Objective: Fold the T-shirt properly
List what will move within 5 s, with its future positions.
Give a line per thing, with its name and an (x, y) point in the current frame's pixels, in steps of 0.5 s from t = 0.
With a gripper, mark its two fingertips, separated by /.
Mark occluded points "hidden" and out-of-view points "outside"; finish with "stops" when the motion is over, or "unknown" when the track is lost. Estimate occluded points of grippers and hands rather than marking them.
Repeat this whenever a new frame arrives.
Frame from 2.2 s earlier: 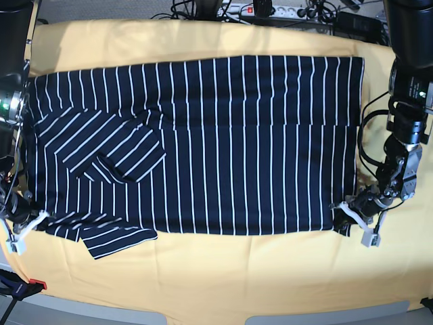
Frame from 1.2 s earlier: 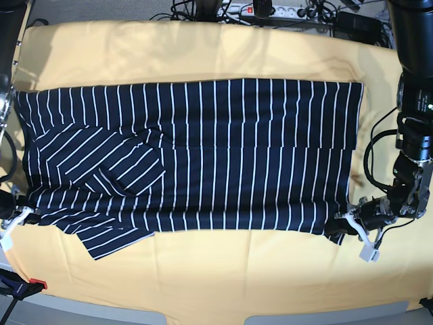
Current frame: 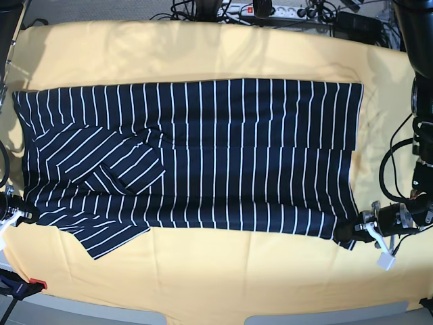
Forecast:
navy T-shirt with white stripes: (190, 158) (188, 152) (187, 146) (186, 142) (186, 140) (186, 140) (186, 140) (186, 140) (186, 140) (187, 140) (189, 136)
robot's left gripper: (336, 237)/(336, 237) (345, 220)/(344, 220) (346, 199)/(346, 199) (342, 176)/(342, 176) (340, 163)/(340, 163) (340, 157)/(332, 157) (340, 157)/(333, 157) (343, 165)/(335, 165) (343, 165)/(335, 165) (343, 170)/(335, 170) (343, 171)/(336, 171)
robot's right gripper: (39, 224)/(37, 224) (42, 201)/(41, 200) (41, 197)/(39, 197) (41, 191)/(40, 191) (41, 187)/(40, 187) (45, 190)/(31, 188) (66, 224)/(50, 221) (85, 213)/(67, 209) (112, 215)/(95, 214) (98, 216)/(97, 216) (98, 181)/(96, 182)

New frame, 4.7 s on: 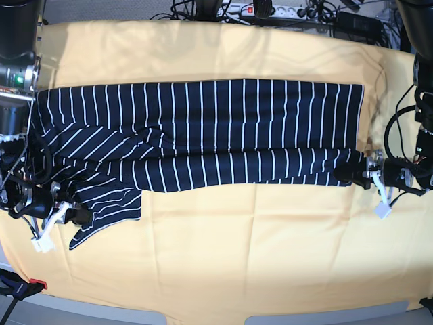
navy T-shirt with white stripes: (187, 139) (191, 134) (192, 131) stops
robot's left gripper: (343, 170)/(335, 170) (344, 172)/(336, 172) (347, 172)/(339, 172) (379, 191)/(372, 193) (431, 193)/(424, 197) outside (411, 189)/(410, 189) (339, 178)/(333, 174) (322, 180)/(320, 178) (321, 157)/(320, 156) (337, 189)/(334, 186)
robot's right gripper: (93, 221)/(92, 221) (102, 164)/(101, 166) (110, 107)/(109, 109) (97, 106)/(86, 123) (99, 113)/(85, 137) (132, 124)/(117, 149) (135, 135)/(117, 157) (84, 160)/(62, 176) (86, 149)/(64, 165) stops

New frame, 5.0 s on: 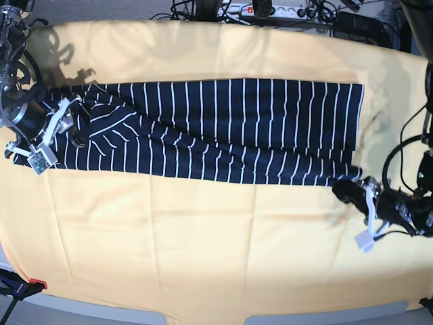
navy T-shirt with white stripes: (192, 131) (192, 131) (192, 131) (192, 130) (192, 130) (192, 130) (192, 130) (192, 130) (192, 131) (213, 135) (234, 139)
robot's left gripper: (337, 189)/(334, 186) (337, 180)/(337, 180) (316, 179)/(315, 178) (314, 159)/(314, 159) (353, 184)/(347, 179) (417, 182)/(408, 181) (373, 148)/(365, 148) (331, 147)/(324, 147) (317, 149)/(316, 149) (347, 165)/(346, 165) (391, 173)/(390, 173)
robot's right gripper: (86, 147)/(65, 162) (86, 151)/(65, 165) (81, 155)/(70, 163) (81, 156)/(70, 163) (81, 156)/(70, 163) (108, 151)/(97, 159) (113, 150)/(103, 158) stops

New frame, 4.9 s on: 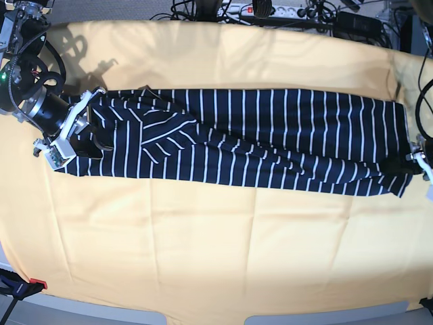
navy T-shirt with white stripes: (233, 139) (236, 139) (224, 138) (203, 138) (189, 137) (184, 136) stops
robot's left gripper: (383, 171)/(382, 171) (390, 168)/(389, 168) (354, 188)/(353, 187) (287, 174)/(286, 173) (227, 158)/(226, 156) (225, 177)/(218, 162) (284, 187)/(284, 187) (250, 154)/(250, 154) (246, 160)/(246, 160) (282, 168)/(282, 168) (244, 144)/(243, 144)

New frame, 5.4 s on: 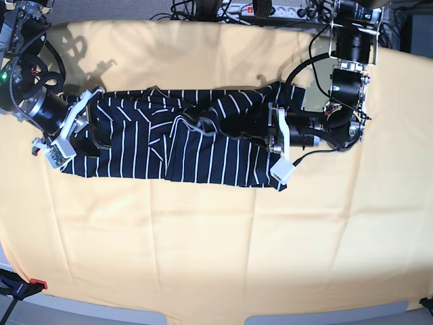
navy T-shirt with white stripes: (184, 136) (187, 132) (187, 132) (187, 133) (187, 133) (187, 133) (187, 133) (187, 133) (167, 137) (142, 143) (174, 144)
robot's left gripper: (224, 128)/(224, 128) (248, 150)/(248, 150) (273, 158)/(272, 158) (281, 162)/(281, 162) (280, 162)/(280, 162) (280, 163)/(279, 162) (280, 163)/(280, 163) (280, 163)/(280, 163) (295, 172)/(295, 172) (303, 160)/(303, 160) (302, 153)/(302, 153)
robot's right gripper: (112, 148)/(102, 156) (112, 148)/(102, 156) (60, 170)/(37, 177) (76, 126)/(62, 127) (90, 135)/(76, 135) (80, 139)/(65, 135) (117, 135)/(102, 138) (100, 145)/(98, 145) (39, 157)/(37, 157) (87, 160)/(85, 162) (183, 165)/(180, 168)

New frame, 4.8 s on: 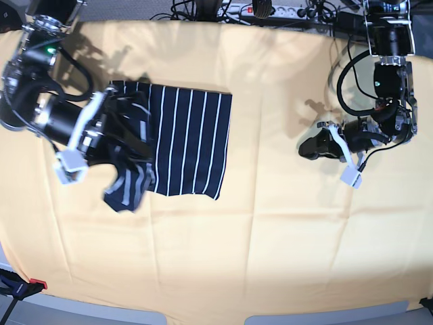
navy T-shirt with white stripes: (169, 142) (181, 148) (188, 144) (189, 144) (191, 146) (193, 149) (193, 153) (191, 158) (190, 161) stops
robot's left gripper: (302, 153)/(302, 153) (301, 153)/(301, 153) (299, 156)/(299, 156) (251, 148)/(251, 148) (203, 85)/(203, 84) (203, 106)/(203, 105) (230, 166)/(230, 165) (254, 162)/(253, 162) (283, 161)/(283, 161) (308, 114)/(308, 113) outside
robot's right gripper: (147, 159)/(145, 162) (219, 164)/(216, 167) (253, 155)/(240, 187) (175, 218)/(174, 219) (166, 206)/(165, 207) (154, 184)/(154, 185) (161, 134)/(160, 135) (124, 162)/(123, 163) (85, 149)/(85, 150) (43, 89)/(42, 89) outside

